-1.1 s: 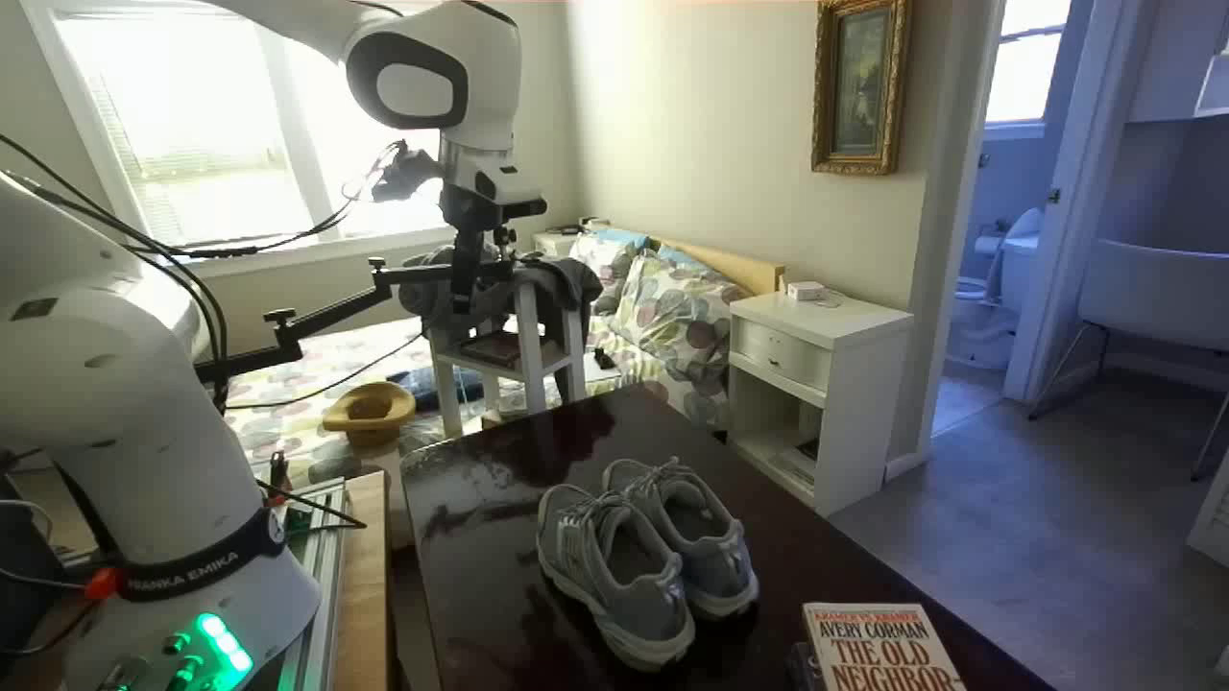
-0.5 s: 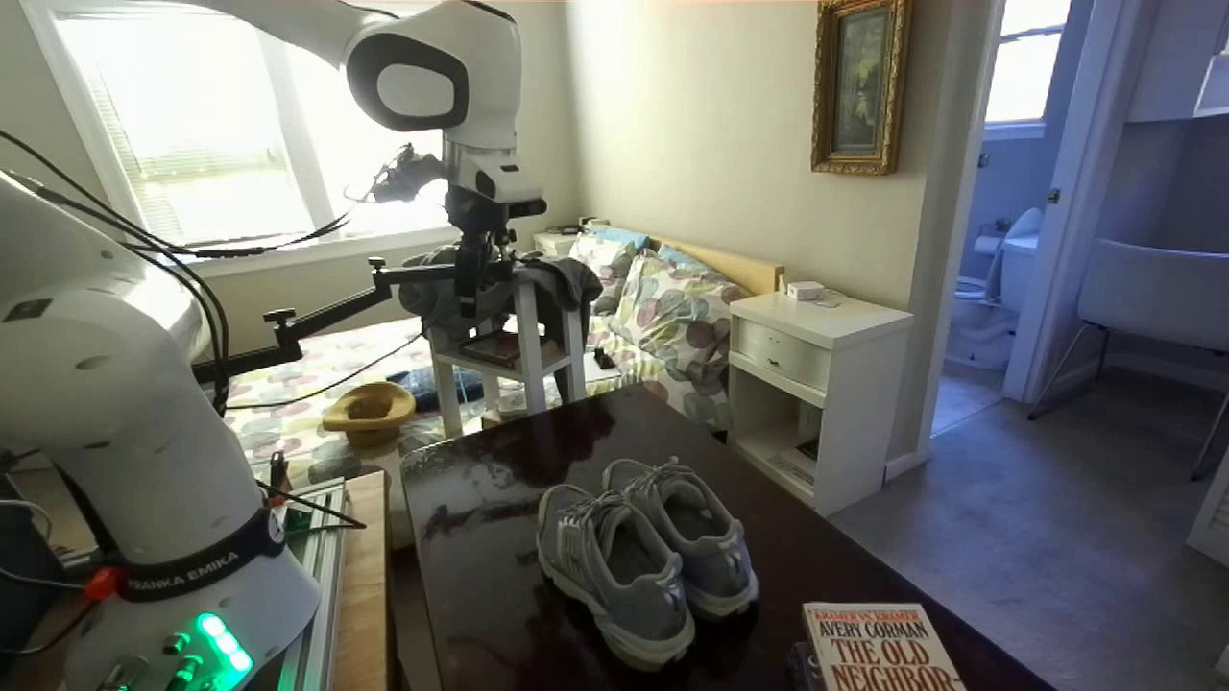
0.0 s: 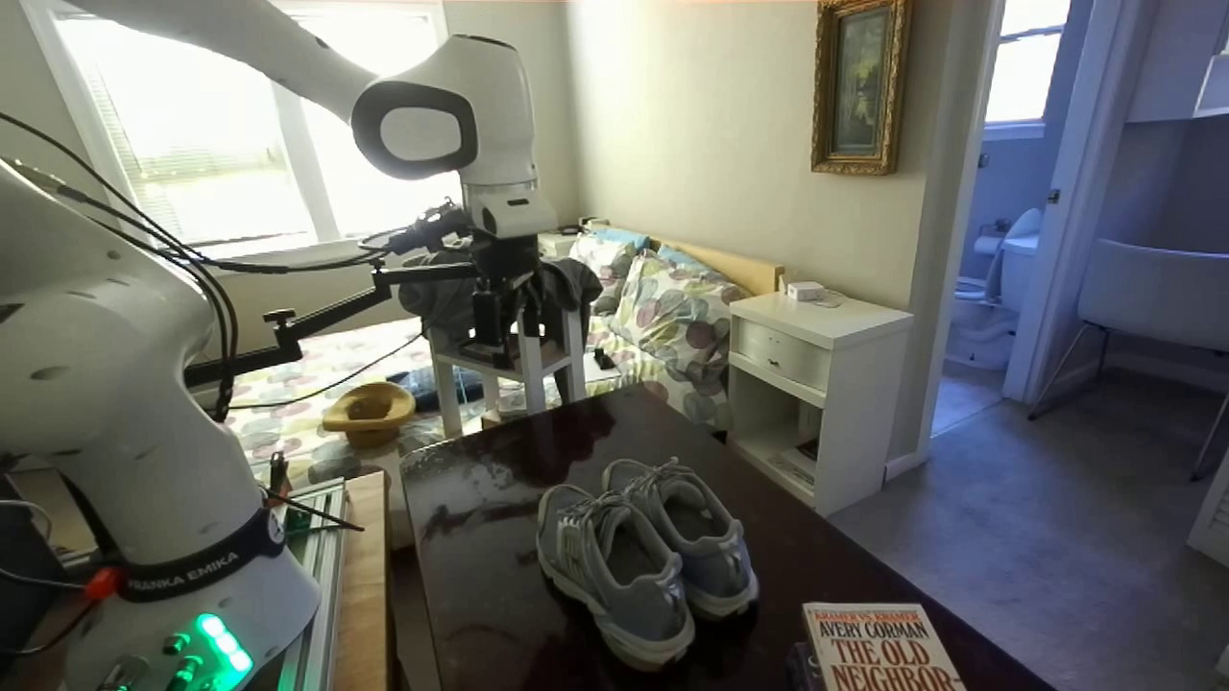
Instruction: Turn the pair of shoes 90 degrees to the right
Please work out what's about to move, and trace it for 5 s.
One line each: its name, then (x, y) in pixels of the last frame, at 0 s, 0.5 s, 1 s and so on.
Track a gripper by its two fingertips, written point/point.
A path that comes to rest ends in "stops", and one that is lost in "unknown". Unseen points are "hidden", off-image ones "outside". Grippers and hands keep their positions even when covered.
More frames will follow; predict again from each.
gray sneaker: (614, 574) (614, 574) (614, 574) (614, 574) (614, 574) (614, 574) (614, 574) (614, 574) (614, 574) (611, 540) (589, 497)
gray sneaker: (684, 536) (684, 536) (684, 536) (684, 536) (684, 536) (684, 536) (684, 536) (684, 536) (684, 534) (670, 499) (643, 460)
gripper: (505, 366)/(533, 337) (531, 393)/(580, 363) (551, 431)/(604, 399) (572, 482)/(622, 448) (590, 517)/(646, 476) (603, 550)/(661, 503) (628, 562)/(683, 510) (631, 570)/(683, 518) (649, 569)/(692, 523) (653, 529)/(670, 513) (629, 482)/(638, 475)

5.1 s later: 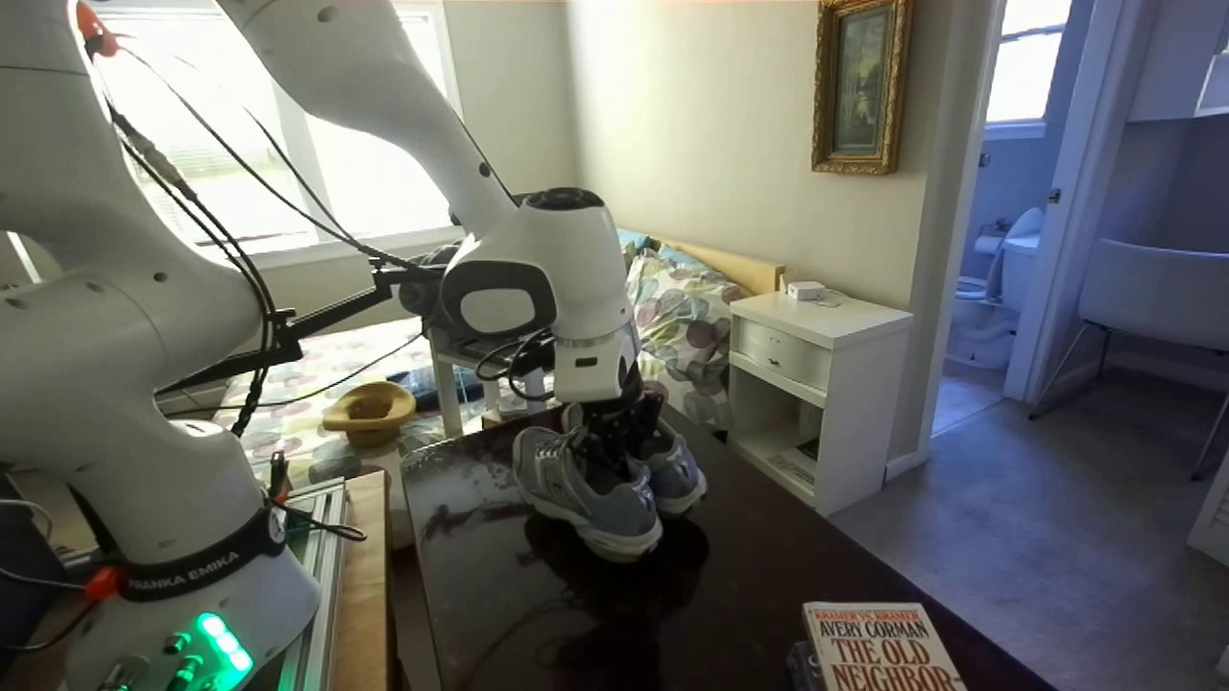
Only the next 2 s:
gray sneaker: (586, 491) (568, 470) (555, 464) (557, 488) (558, 497)
gray sneaker: (639, 455) (628, 437) (622, 434) (633, 471) (645, 497)
gripper: (626, 477)/(635, 471) (604, 453)/(615, 446) (596, 450)/(607, 443) (593, 479)/(607, 476) (592, 492)/(606, 493)

